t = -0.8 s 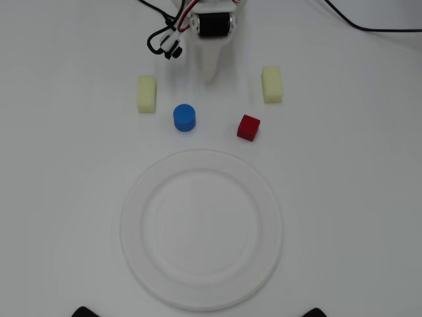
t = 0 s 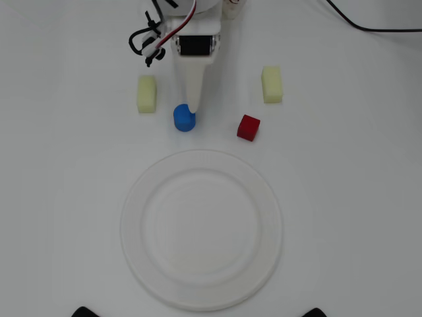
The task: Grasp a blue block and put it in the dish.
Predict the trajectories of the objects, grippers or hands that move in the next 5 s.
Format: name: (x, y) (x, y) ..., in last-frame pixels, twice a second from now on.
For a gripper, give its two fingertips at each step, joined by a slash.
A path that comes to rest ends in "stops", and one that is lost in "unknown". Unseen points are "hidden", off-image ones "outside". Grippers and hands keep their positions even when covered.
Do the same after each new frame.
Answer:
blue cylindrical block: (185, 118) (185, 118) (185, 118) (190, 125) (203, 144) (205, 172) (204, 186) (210, 203) (225, 222) (242, 227) (250, 229)
white robot gripper: (193, 111)/(194, 94) (190, 118)/(191, 100) (187, 125)/(187, 107) (191, 138)/(191, 120) (207, 161)/(205, 144) (209, 190)/(209, 172) (207, 201)/(207, 183) (207, 177)/(207, 161) (207, 132)/(207, 119) (206, 95)/(206, 85) (202, 86)/(203, 81)

